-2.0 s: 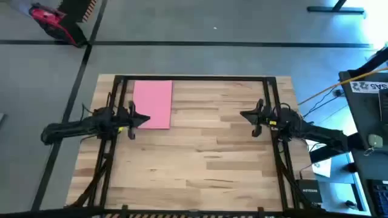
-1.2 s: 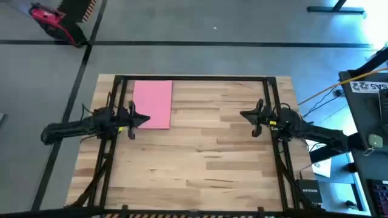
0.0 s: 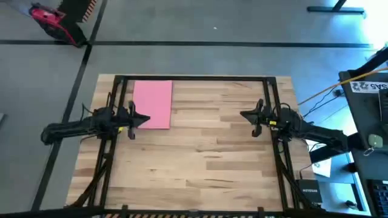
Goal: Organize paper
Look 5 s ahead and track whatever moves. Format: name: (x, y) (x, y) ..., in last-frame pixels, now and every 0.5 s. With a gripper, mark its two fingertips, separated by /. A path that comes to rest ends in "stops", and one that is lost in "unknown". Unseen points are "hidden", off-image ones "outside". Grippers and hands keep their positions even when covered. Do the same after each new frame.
left gripper: (150, 118)/(150, 117) (150, 118)/(150, 117) (150, 118)/(150, 117) (149, 116)/(149, 115) (147, 114)/(147, 112) (149, 119)/(150, 117) (152, 124)/(153, 122) (153, 126)/(154, 124) stops

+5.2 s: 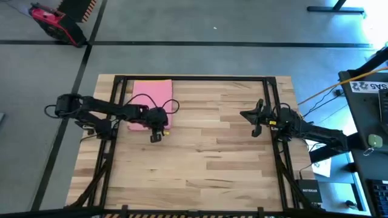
pink paper sheet: (152, 105) (157, 109) (164, 115) (177, 122) (187, 125) (188, 125) (194, 126) (202, 126) (209, 126) (211, 125) (213, 126)
left gripper: (152, 127)/(153, 126) (161, 129)/(162, 128) (170, 133)/(172, 132) (186, 137)/(188, 136) (202, 135)/(203, 134) (194, 121)/(195, 120) (195, 118)/(197, 116) (200, 118)/(202, 117) (204, 116)/(205, 115) (197, 115)/(199, 113) (189, 116)/(190, 115)
right gripper: (240, 113)/(240, 114) (240, 113)/(240, 114) (240, 113)/(240, 114) (240, 112)/(240, 113) (251, 105)/(251, 106) (252, 103)/(252, 105) (249, 104)/(249, 105) (246, 104)/(246, 105) (243, 102)/(243, 103) stops

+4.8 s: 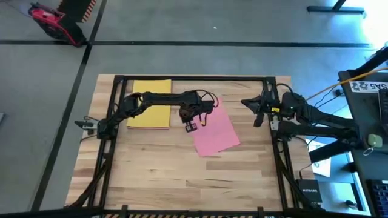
pink paper sheet: (211, 125) (216, 126) (220, 127) (223, 127) (223, 127) (223, 127) (223, 127) (223, 127) (226, 123) (230, 117) (234, 112)
left gripper: (186, 117)/(188, 116) (192, 114)/(194, 113) (199, 111)/(201, 110) (203, 107)/(205, 105) (202, 104)/(204, 103) (201, 108)/(201, 107) (186, 108)/(186, 107) (181, 106)/(181, 105) stops
right gripper: (241, 101)/(241, 102) (241, 101)/(241, 103) (241, 102)/(241, 104) (240, 106)/(240, 107) (237, 113)/(237, 114) (234, 117)/(234, 118) (237, 120)/(237, 121) (239, 123)/(239, 124) (241, 120)/(242, 121) (244, 116)/(244, 117) (246, 112)/(247, 113)

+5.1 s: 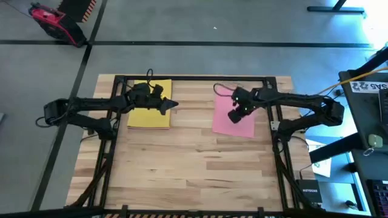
pink paper sheet: (235, 111) (235, 111) (236, 111) (239, 110) (242, 110) (242, 109) (242, 108) (241, 107) (239, 104) stops
right gripper: (247, 111)/(247, 112) (247, 123)/(247, 124) (248, 128)/(248, 129) (253, 128)/(253, 129) (256, 130)/(257, 131) (259, 132)/(259, 134) (260, 133)/(261, 134) (258, 130)/(259, 131) (256, 126)/(256, 127) (247, 116)/(247, 117) (245, 114)/(246, 115)

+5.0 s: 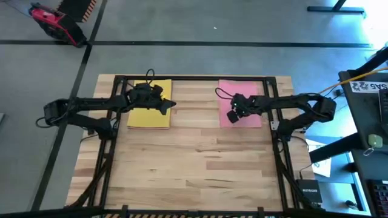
left gripper: (176, 104)/(176, 103) (176, 104)/(176, 102) (176, 103)/(176, 102) (177, 104)/(177, 103) (173, 113)/(174, 111) (154, 129)/(155, 127) (152, 127)/(154, 126) (150, 126)/(152, 124) stops
right gripper: (245, 114)/(246, 115) (249, 115)/(250, 116) (251, 114)/(252, 115) (245, 110)/(246, 111) (231, 102)/(232, 103) (227, 99)/(227, 100) stops

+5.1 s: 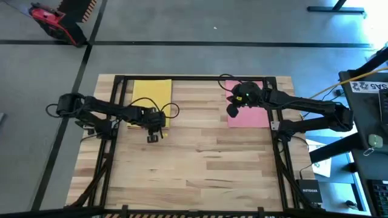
yellow paper sheet: (150, 104) (150, 104) (150, 104) (150, 103) (151, 104) (153, 114) (152, 141) (148, 159) (148, 159) (147, 161) (148, 166)
left gripper: (149, 125)/(150, 124) (149, 126)/(151, 124) (149, 126)/(151, 125) (148, 126)/(150, 124) (148, 126)/(150, 125) (150, 136)/(152, 135) (145, 162)/(147, 161) (140, 178)/(142, 178) (143, 164)/(144, 163) (143, 154)/(145, 153) (139, 159)/(141, 158)

